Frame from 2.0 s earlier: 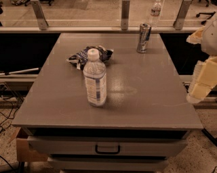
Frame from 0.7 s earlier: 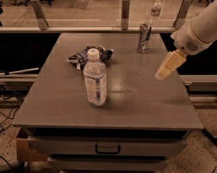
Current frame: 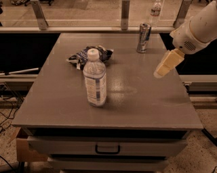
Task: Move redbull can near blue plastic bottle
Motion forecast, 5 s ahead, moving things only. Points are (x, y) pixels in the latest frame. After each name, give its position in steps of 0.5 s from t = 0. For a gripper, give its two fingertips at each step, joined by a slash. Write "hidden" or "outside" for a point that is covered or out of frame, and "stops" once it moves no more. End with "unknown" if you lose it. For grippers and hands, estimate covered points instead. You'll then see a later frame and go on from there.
redbull can: (144, 38) (144, 38) (144, 38) (144, 38) (144, 38) (144, 38) (144, 38) (145, 37) (145, 35) (146, 31) (146, 30)
robot gripper: (157, 75)/(170, 34) (155, 69)/(172, 32) (153, 62)/(174, 31) (148, 54)/(169, 27) (143, 50)/(164, 25) (138, 45)/(157, 22) (135, 40)/(152, 21) (136, 36)/(147, 23) (138, 31)/(142, 26) (139, 29)/(142, 22) (138, 28)/(141, 20)

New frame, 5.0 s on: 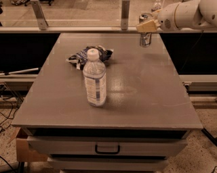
redbull can: (146, 30) (142, 32) (141, 35) (138, 42) (131, 59) (122, 72) (114, 80) (111, 83) stops
blue-labelled plastic bottle: (95, 79) (95, 79) (95, 79) (95, 79) (95, 79) (95, 79) (94, 79) (90, 80) stops
robot gripper: (138, 28)/(141, 20) (134, 30)/(138, 22) (132, 33)/(136, 24) (130, 41)/(134, 31) (125, 59)/(127, 45) (116, 74)/(115, 58) (109, 84)/(106, 66) (106, 87)/(102, 68) (106, 87)/(103, 69) (106, 87)/(103, 69) (106, 85)/(103, 68)

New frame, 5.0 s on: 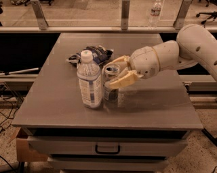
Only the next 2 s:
robot gripper: (106, 85)/(103, 68) (109, 88)/(103, 64) (121, 99)/(107, 54) (129, 96)/(115, 50) (143, 91)/(128, 44)

